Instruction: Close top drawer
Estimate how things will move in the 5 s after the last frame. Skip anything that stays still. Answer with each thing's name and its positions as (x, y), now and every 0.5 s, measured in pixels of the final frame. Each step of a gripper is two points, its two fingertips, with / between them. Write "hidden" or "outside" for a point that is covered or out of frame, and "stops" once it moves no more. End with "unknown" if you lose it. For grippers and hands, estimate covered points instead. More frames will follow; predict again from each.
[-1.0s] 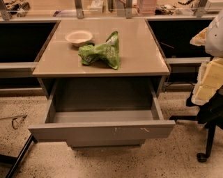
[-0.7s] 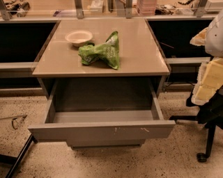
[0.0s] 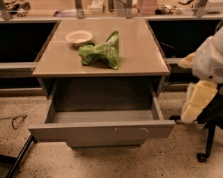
grey top drawer: (102, 111) (102, 111) (102, 111) (102, 111) (102, 111) (102, 111) (102, 111) (102, 111) (102, 104) (102, 103) (102, 99)
robot gripper with yellow fingers: (178, 65)/(185, 120) (173, 79)/(182, 133) (168, 94)/(178, 145) (163, 110)/(178, 163) (155, 119)/(172, 171) (146, 123)/(164, 172) (136, 125)/(155, 170) (126, 127)/(146, 168) (115, 118)/(135, 160) (114, 117)/(134, 154) (113, 110)/(132, 147)

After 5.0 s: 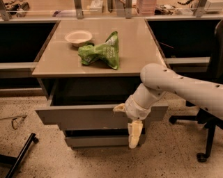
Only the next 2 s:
grey top drawer: (102, 99) (103, 93) (103, 91) (103, 89) (103, 88)
robot gripper with yellow fingers: (113, 110)/(132, 147) (110, 101)/(129, 137) (109, 97)/(127, 132) (109, 95)/(127, 129) (109, 94)/(126, 127)

